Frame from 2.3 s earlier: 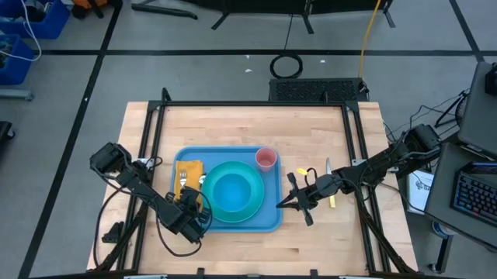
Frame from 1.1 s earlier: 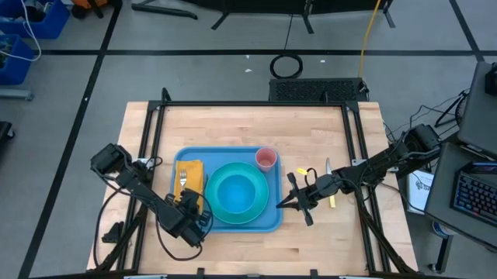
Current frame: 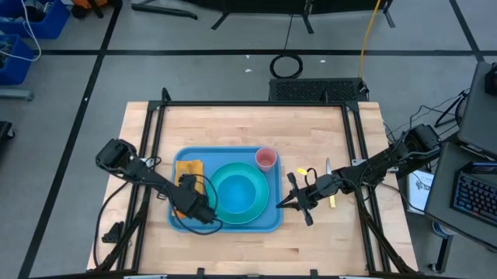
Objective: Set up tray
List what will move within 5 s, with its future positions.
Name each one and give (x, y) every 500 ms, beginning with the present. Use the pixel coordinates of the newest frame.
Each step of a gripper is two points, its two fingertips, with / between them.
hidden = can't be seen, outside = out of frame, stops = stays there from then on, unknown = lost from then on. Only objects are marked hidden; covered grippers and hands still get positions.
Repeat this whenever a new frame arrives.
robot's left gripper: (182, 193)/(182, 193) (182, 195)/(182, 195) (184, 196)/(185, 196) (185, 196)/(186, 196) (187, 196)/(191, 197) (190, 198)/(194, 199) (193, 194)/(197, 195) (188, 193)/(193, 194) (187, 193)/(191, 194) (186, 194)/(190, 195) (185, 194)/(187, 195)

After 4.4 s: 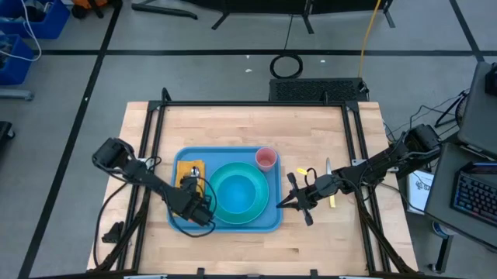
spoon with orange handle: (189, 191) (190, 191) (192, 191) (193, 190) (195, 190) (197, 190) stops
fork with orange handle: (184, 193) (186, 194) (187, 195) (189, 195) (191, 195) (193, 193) stops
robot's left gripper: (185, 194)/(190, 195) (184, 194)/(188, 195) (187, 195)/(189, 196) (193, 194)/(195, 195) (194, 194)/(194, 194) (196, 194)/(196, 194) (189, 192)/(189, 192) (186, 186)/(187, 186) (192, 185)/(196, 186) (193, 190)/(195, 191) (203, 194)/(205, 194)

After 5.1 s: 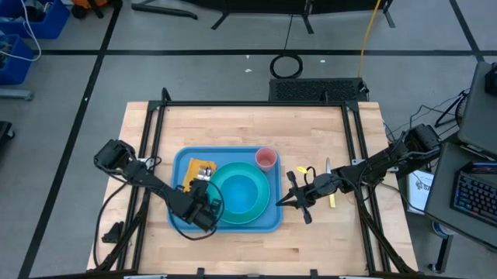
robot's left gripper: (203, 193)/(205, 194) (202, 193)/(204, 193) (199, 192)/(200, 192) (192, 191)/(194, 191) (205, 192)/(207, 192) (203, 191)/(205, 191) (202, 191)/(203, 191) (199, 190)/(200, 190) (209, 187)/(210, 188) (213, 195)/(215, 197) (210, 197)/(212, 199)
robot's right gripper: (276, 205)/(276, 205) (276, 205)/(276, 205) (276, 205)/(276, 205) (276, 205)/(276, 205) (276, 205)/(276, 205) (278, 212)/(278, 212) (277, 211)/(277, 211) (277, 210)/(277, 210) (274, 197)/(274, 197) (279, 170)/(279, 170) (287, 172)/(287, 172)

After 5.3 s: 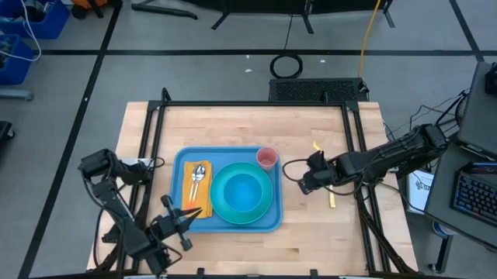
knife with cream handle: (330, 183) (330, 183) (330, 183) (330, 183) (330, 183) (329, 182) (312, 179) (292, 175) (278, 172) (275, 172) (272, 178)
robot's left gripper: (202, 207)/(203, 209) (193, 219)/(194, 221) (191, 221)/(192, 223) (191, 221)/(192, 223) (191, 221)/(192, 223) (192, 220)/(192, 223) (196, 208)/(197, 210) (203, 207)/(204, 209) (213, 205)/(214, 206) (225, 188)/(226, 189) (233, 189)/(236, 193)
robot's right gripper: (311, 176)/(311, 176) (308, 184)/(314, 182) (318, 191)/(326, 188) (327, 192)/(336, 190) (328, 194)/(337, 192) (330, 194)/(333, 193) (320, 189)/(322, 189) (289, 183)/(290, 182) (276, 189)/(276, 186) (269, 183)/(269, 180) (261, 200)/(259, 197)

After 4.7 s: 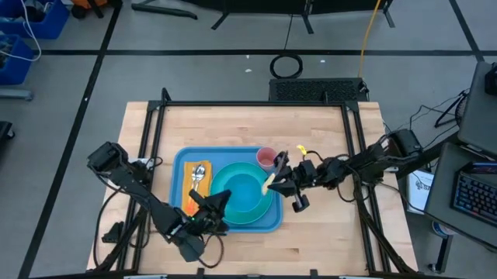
knife with cream handle: (274, 172) (271, 183) (275, 198) (284, 217) (294, 237) (303, 257) (297, 256) (292, 253) (287, 243) (283, 231) (278, 219)
robot's left gripper: (229, 190)/(230, 191) (236, 192)/(240, 197) (249, 186)/(252, 192) (253, 213)/(255, 223) (256, 234)/(255, 244) (257, 244)/(253, 254) (262, 246)/(257, 254) (264, 238)/(259, 245) (266, 233)/(262, 242) (246, 218)/(243, 222) (245, 210)/(242, 214)
robot's right gripper: (267, 185)/(266, 182) (260, 200)/(258, 197) (266, 206)/(264, 203) (274, 234)/(271, 231) (282, 250)/(279, 248) (286, 257)/(283, 255) (281, 253)/(278, 252) (286, 252)/(282, 252) (281, 250)/(278, 249) (269, 234)/(267, 232) (265, 216)/(263, 214)

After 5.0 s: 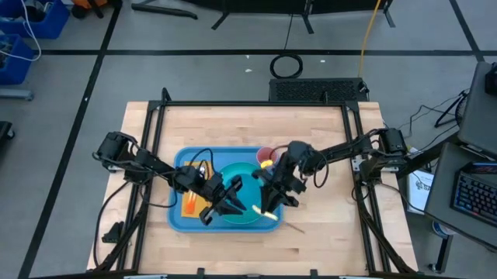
knife with cream handle: (278, 219) (269, 211) (264, 208) (263, 208) (261, 207) (259, 204) (261, 201) (265, 197) (270, 181) (269, 185) (254, 213)
robot's left gripper: (245, 210)/(242, 214) (251, 206)/(248, 210) (253, 197)/(251, 201) (254, 196)/(249, 205) (254, 197)/(248, 205) (252, 200)/(248, 206) (250, 203)/(248, 206) (250, 202)/(249, 204) (252, 196)/(252, 197) stops
robot's right gripper: (265, 216)/(263, 214) (256, 206)/(254, 204) (256, 205)/(253, 203) (256, 207)/(254, 205) (255, 208)/(253, 205) (253, 205)/(251, 203) (252, 204)/(250, 202) (252, 203)/(249, 201) (252, 204)/(247, 199) (250, 202)/(250, 201) (238, 186)/(238, 186)

